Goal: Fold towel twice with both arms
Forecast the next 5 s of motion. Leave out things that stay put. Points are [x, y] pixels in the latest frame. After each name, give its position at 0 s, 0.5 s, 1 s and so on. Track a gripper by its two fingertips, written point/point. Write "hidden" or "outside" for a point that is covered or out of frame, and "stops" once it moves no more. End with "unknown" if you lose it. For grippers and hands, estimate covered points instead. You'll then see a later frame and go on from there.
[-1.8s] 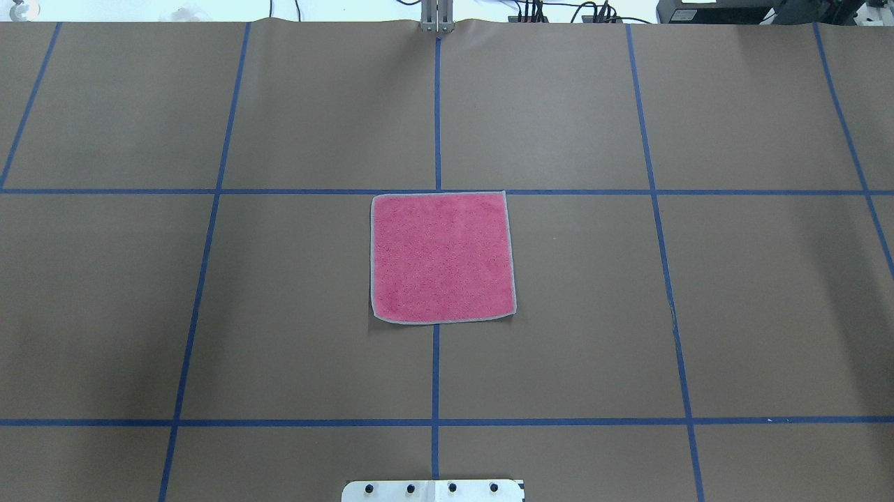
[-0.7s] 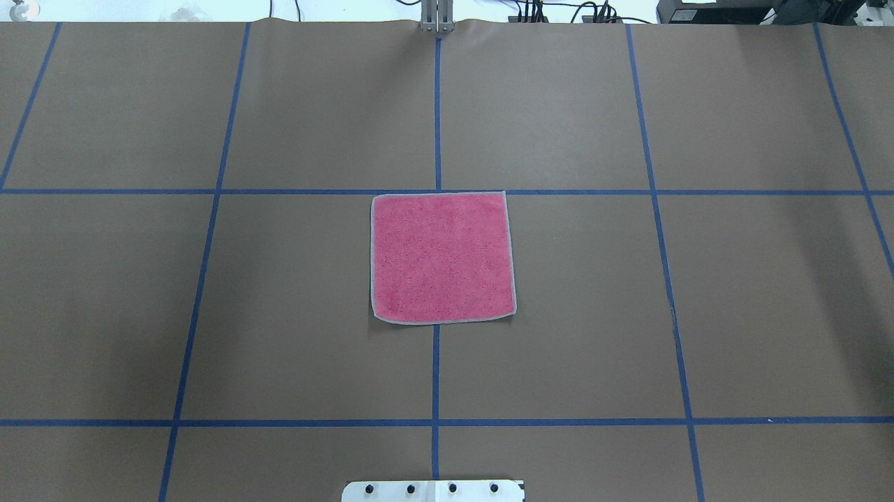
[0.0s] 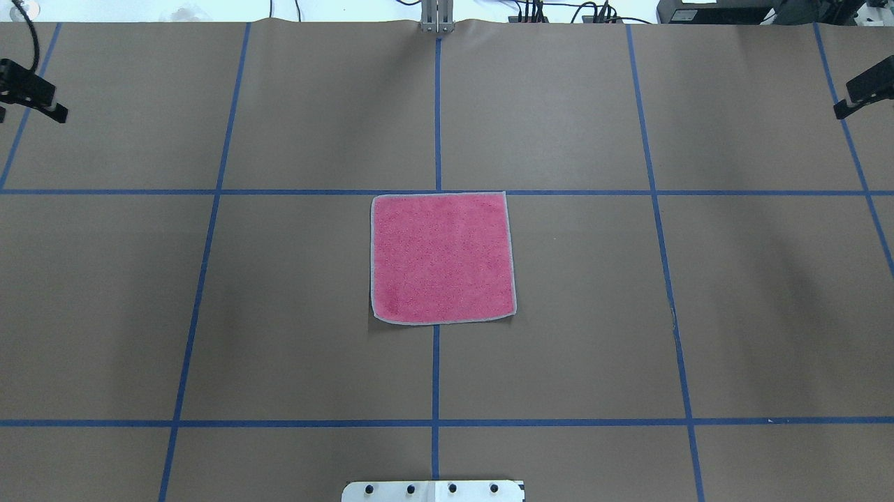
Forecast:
robot's left gripper: [5, 121]/[62, 122] [179, 182]/[230, 169] [283, 247]/[330, 223] [334, 287]/[379, 261] [352, 302]/[396, 278] [363, 304]/[398, 285] [368, 313]/[399, 298] [371, 321]/[398, 308] [377, 320]/[397, 310] [383, 317]/[389, 314] [385, 316]/[386, 315]
robot's right gripper: [843, 115]/outside [765, 129]/[817, 133] [658, 157]/[705, 174] [577, 213]/[621, 233] [551, 250]/[595, 268] [538, 268]/[583, 285] [527, 280]/[572, 295] [522, 289]/[567, 303] [516, 300]/[562, 313] [508, 305]/[553, 317] [499, 304]/[540, 316]

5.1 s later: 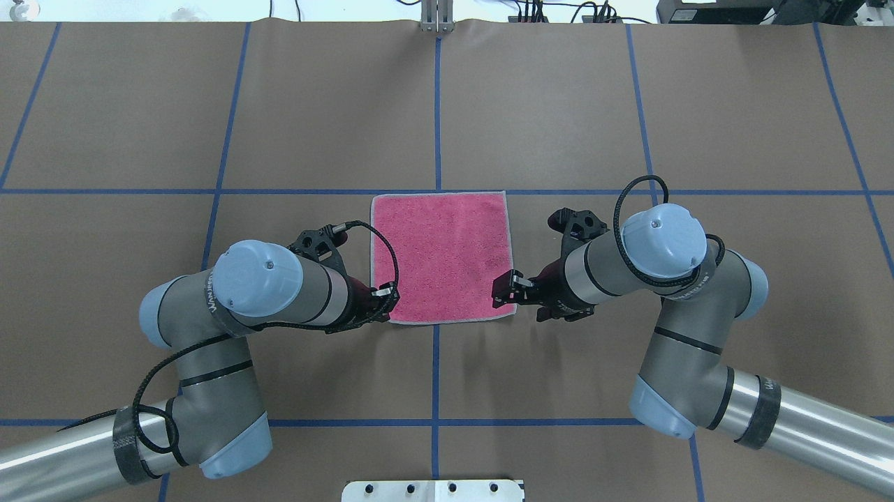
pink and grey towel: [443, 258] [443, 258] [443, 258] [443, 258] [443, 258] [443, 258] [443, 258] [443, 258] [443, 258] [442, 253] [443, 235]
robot's left gripper: [385, 315]/[386, 315] [387, 315]/[387, 315] [387, 315]/[387, 314] [386, 315]/[387, 314] [386, 315]/[386, 314] [386, 315]/[387, 315] [386, 315]/[386, 314] [385, 315]/[386, 314] [386, 314]/[387, 314] [386, 301]/[387, 300] [381, 254]/[382, 254]
robot's right gripper: [497, 303]/[537, 316] [494, 304]/[529, 315] [498, 313]/[521, 321] [499, 316]/[521, 323] [502, 315]/[522, 322] [504, 315]/[525, 322] [503, 315]/[523, 322] [504, 316]/[515, 319] [510, 317]/[510, 317] [508, 305]/[508, 305] [514, 274]/[514, 274]

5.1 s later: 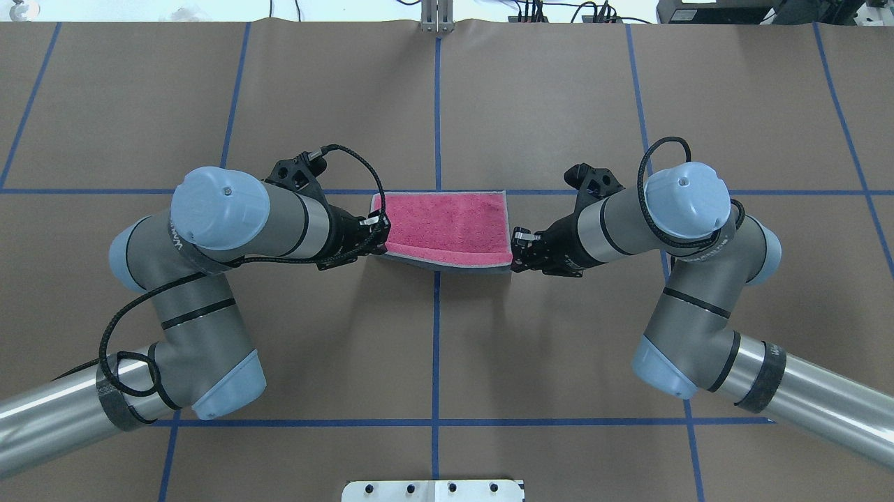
robot's left gripper: [382, 249]/[382, 249] [383, 240]/[384, 240] [374, 223]/[375, 223] [380, 217]/[380, 217] [379, 217]/[380, 217] [378, 217]/[379, 216] [371, 214]/[384, 205] [351, 211]/[390, 183] [352, 210]/[391, 179] [362, 230]/[396, 193] [370, 234]/[405, 197]
robot's right gripper: [514, 268]/[514, 268] [514, 238]/[514, 238] [513, 206]/[513, 206] [507, 198]/[507, 198] [506, 198]/[506, 198] [506, 199]/[506, 199] [501, 194]/[512, 201] [486, 167]/[524, 192] [481, 159]/[522, 186] [485, 159]/[526, 185] [489, 195]/[530, 217]

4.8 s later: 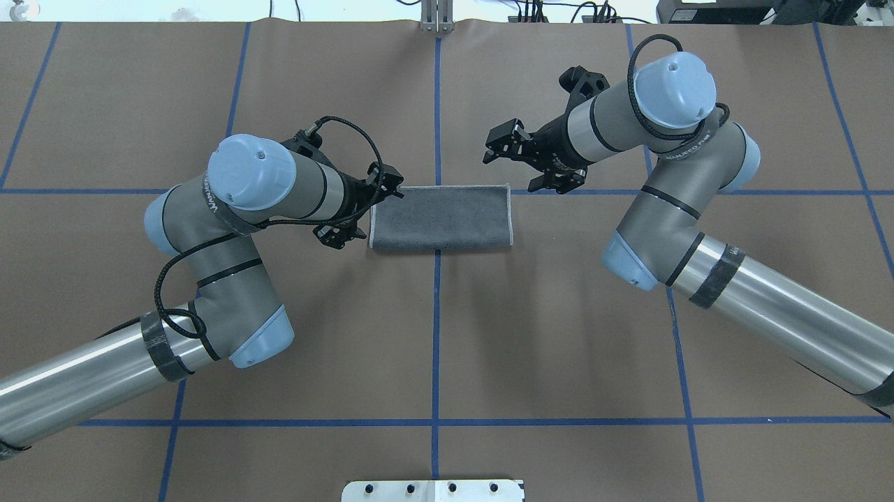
pink and grey towel: [441, 219] [441, 219] [441, 219] [441, 219] [441, 219] [441, 219] [441, 219] [441, 218] [450, 218] [478, 221] [476, 234]
robot's right gripper: [492, 174]/[532, 199] [487, 221]/[528, 242] [487, 229]/[527, 250] [488, 224]/[528, 245] [489, 220]/[526, 240] [487, 220]/[519, 238] [486, 219]/[514, 235] [501, 222]/[502, 223] [520, 215]/[521, 216] [550, 218]/[550, 218] [530, 249]/[531, 249]

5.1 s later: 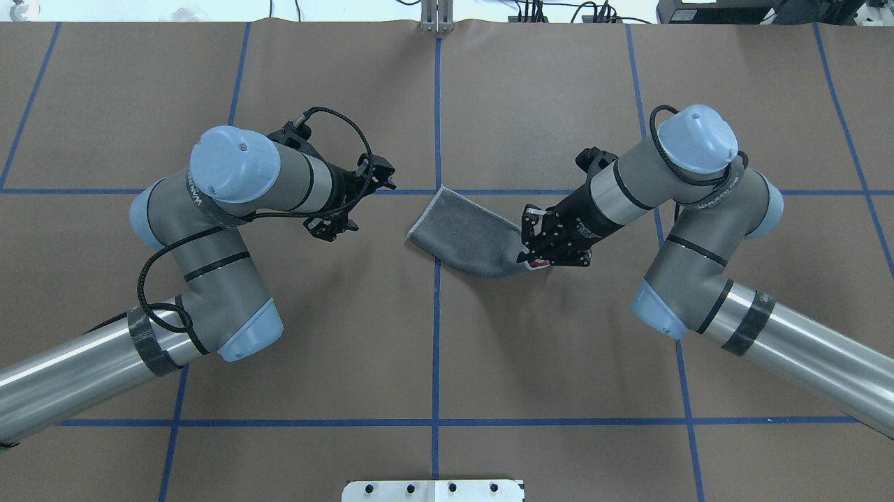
pink and grey towel: [474, 237] [465, 265] [456, 283] [440, 306] [427, 321] stops
robot's left gripper: [357, 225]/[391, 187] [348, 220]/[382, 183] [346, 217]/[380, 180] [344, 217]/[378, 180] [342, 216]/[376, 179] [342, 220]/[377, 182] [357, 269]/[392, 229] [368, 352]/[406, 315] [374, 386]/[412, 352] [377, 387]/[412, 358] [380, 387]/[411, 360]
robot's right gripper: [523, 257]/[524, 257] [487, 297]/[487, 298] [451, 326]/[451, 326] [414, 347]/[415, 347] [401, 332]/[423, 350] [442, 253]/[485, 288] [481, 191]/[522, 225] [511, 152]/[551, 184] [516, 146]/[556, 179] stops

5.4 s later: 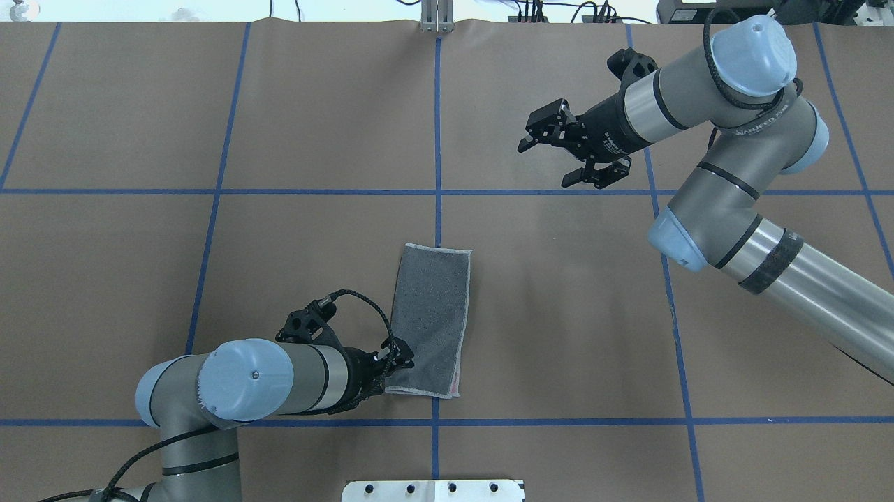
pink and grey towel: [427, 321] [427, 321] [428, 321] [429, 321] [431, 317] [434, 305] [437, 292] [440, 279] [439, 271] stops
robot's left gripper: [381, 387]/[411, 361] [390, 381]/[405, 368] [393, 379]/[403, 371] [402, 376]/[403, 375] [412, 367]/[413, 366] [415, 325]/[415, 325] [428, 281]/[429, 281] [442, 257]/[442, 256] [433, 240]/[434, 240] [426, 232]/[427, 231] [434, 232]/[441, 224]

